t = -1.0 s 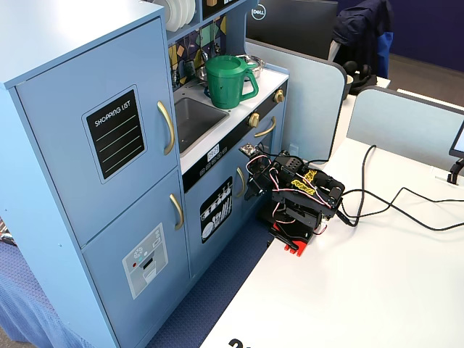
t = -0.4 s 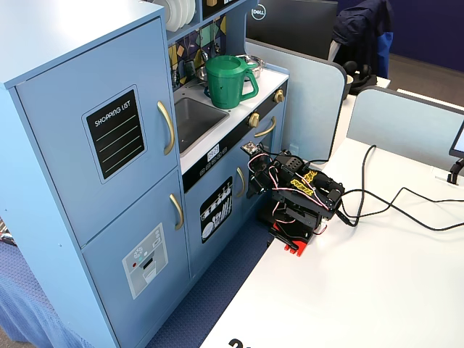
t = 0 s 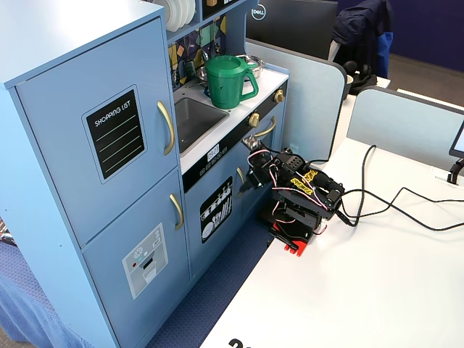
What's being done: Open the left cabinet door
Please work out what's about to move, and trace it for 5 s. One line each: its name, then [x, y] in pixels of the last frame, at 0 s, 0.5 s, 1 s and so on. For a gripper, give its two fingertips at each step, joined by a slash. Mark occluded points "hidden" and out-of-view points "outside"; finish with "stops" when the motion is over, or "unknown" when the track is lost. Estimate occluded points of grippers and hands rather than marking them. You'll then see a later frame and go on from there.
blue cabinet door with shopping list: [112, 131] [112, 131] [112, 131] [112, 131] [112, 131] [112, 131] [112, 131] [114, 133] [123, 138] stops
black robot gripper: [237, 194]/[240, 191] [220, 144]/[224, 139] [220, 122]/[227, 112] [204, 136]/[210, 120] [193, 140]/[196, 125] [181, 144]/[182, 129] [173, 145]/[174, 132] [168, 158]/[167, 143] [185, 172]/[182, 153] [207, 161]/[207, 142] [207, 141]/[209, 128]

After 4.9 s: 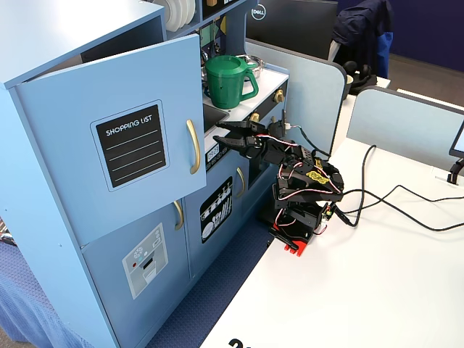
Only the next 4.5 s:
blue cabinet door with shopping list: [125, 141] [126, 142] [132, 151] [135, 163] stops
black robot gripper: [213, 137]/[216, 125] [189, 158]/[189, 140] [193, 179]/[190, 157] [201, 205]/[195, 183] [187, 176]/[185, 156] [190, 156]/[191, 139] [212, 172]/[213, 162] [234, 193]/[236, 188] [242, 200]/[245, 196] [245, 200]/[247, 197]

